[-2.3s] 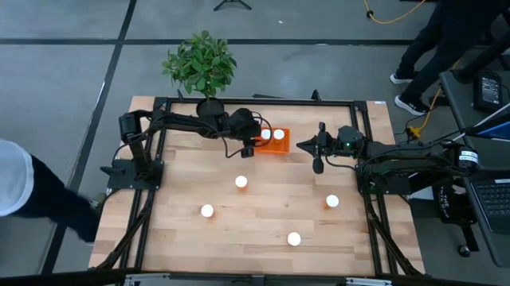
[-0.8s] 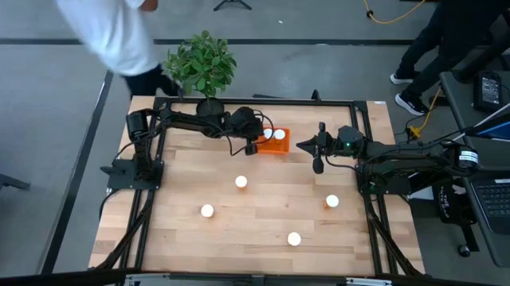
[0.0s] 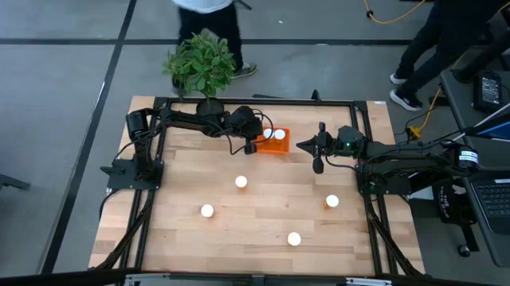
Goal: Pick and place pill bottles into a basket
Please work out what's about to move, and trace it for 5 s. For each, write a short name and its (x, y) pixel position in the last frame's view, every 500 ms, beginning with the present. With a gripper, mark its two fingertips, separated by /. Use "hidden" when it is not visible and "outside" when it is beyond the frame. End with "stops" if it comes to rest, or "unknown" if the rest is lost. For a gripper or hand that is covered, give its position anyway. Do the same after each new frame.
robot's left gripper: (262, 134)/(262, 134) (263, 131)/(263, 131) (252, 130)/(252, 130) (235, 159)/(235, 160) (233, 167)/(232, 176) (233, 163)/(232, 177) (234, 169)/(234, 182) (239, 176)/(238, 189) (242, 175)/(242, 187) stops
robot's right gripper: (296, 146)/(296, 145) (296, 146)/(296, 145) (297, 147)/(297, 146) (296, 151)/(296, 150) (296, 151)/(296, 150) (296, 151)/(296, 150) (296, 151)/(296, 150) (295, 156)/(295, 156) stops

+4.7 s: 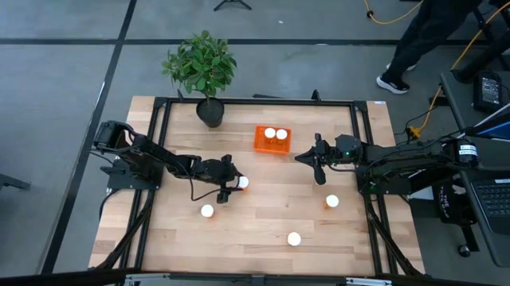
white-capped amber pill bottle: (243, 184) (243, 184) (242, 177) (245, 166) (253, 148) (258, 137) (259, 137) (261, 139) stops
robot's left gripper: (244, 177)/(243, 189) (244, 178)/(243, 188) (244, 177)/(243, 187) (241, 148)/(242, 159) (250, 135)/(251, 146) (257, 128)/(259, 138) (259, 133)/(260, 142) (260, 134)/(261, 144) (259, 134)/(260, 143) stops

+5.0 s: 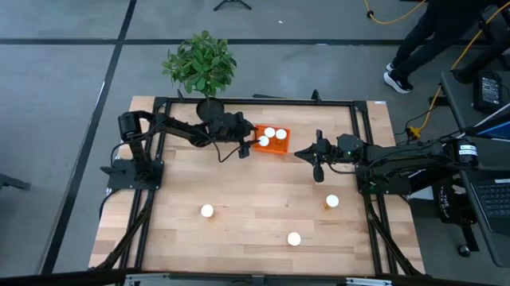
robot's left gripper: (258, 130)/(260, 141) (265, 139)/(265, 150) (265, 143)/(265, 146) (269, 148)/(269, 148) (266, 146)/(266, 146) (263, 142)/(263, 142) (261, 139)/(261, 139) (259, 136)/(259, 136) (260, 139)/(260, 139) (261, 141)/(261, 141) (253, 137)/(253, 137)

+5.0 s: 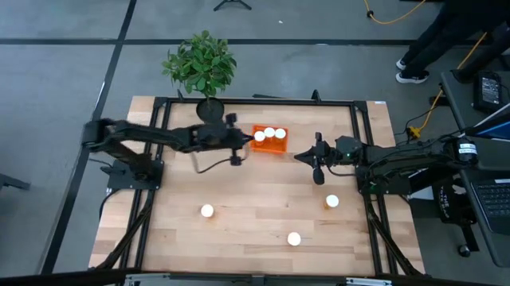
robot's left gripper: (253, 137)/(253, 137) (227, 152)/(227, 152) stops
robot's right gripper: (294, 158)/(294, 158) (298, 166)/(298, 166) (312, 192)/(312, 192) (325, 208)/(326, 207) (327, 212)/(332, 203) (334, 213)/(343, 201) (329, 210)/(337, 199) (326, 205)/(335, 194) (326, 204)/(335, 194) (327, 204)/(334, 196) (322, 206)/(328, 197)

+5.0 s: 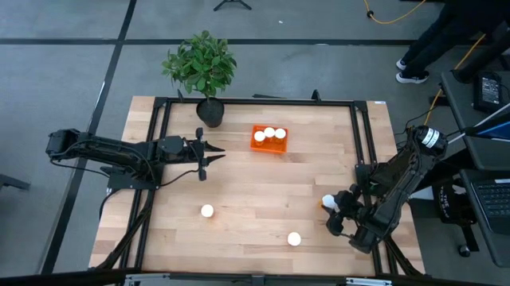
white-capped amber pill bottle: (327, 202) (316, 199) (286, 193) (275, 164) (274, 151) (275, 143) (277, 144) stops
robot's right gripper: (322, 206)/(328, 197) (311, 203)/(317, 193) (283, 200)/(285, 187) (269, 170)/(270, 158) (271, 149)/(273, 139) (272, 148)/(275, 138) (273, 150)/(276, 140) (276, 150)/(278, 141) (278, 151)/(280, 141) stops

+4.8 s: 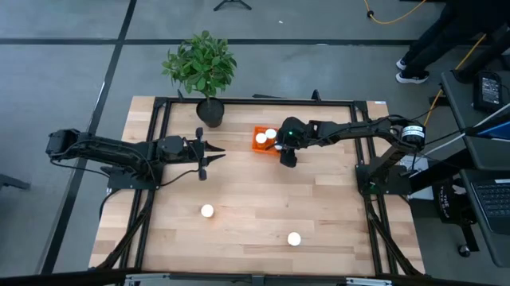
robot's left gripper: (225, 151)/(226, 155) (225, 151)/(225, 155) (225, 151)/(226, 154) (226, 153)/(226, 160) (225, 147)/(226, 161) (224, 161)/(223, 176) (207, 192)/(204, 207) (204, 203)/(202, 218) (206, 204)/(205, 219) (209, 201)/(209, 215) (209, 201)/(209, 216)
robot's right gripper: (278, 152)/(281, 140) (281, 149)/(284, 136) (278, 147)/(280, 134) (280, 156)/(280, 155) (280, 160)/(280, 159) (279, 159)/(279, 159) (278, 165)/(278, 164) (272, 170)/(272, 168) (271, 177)/(271, 176) stops

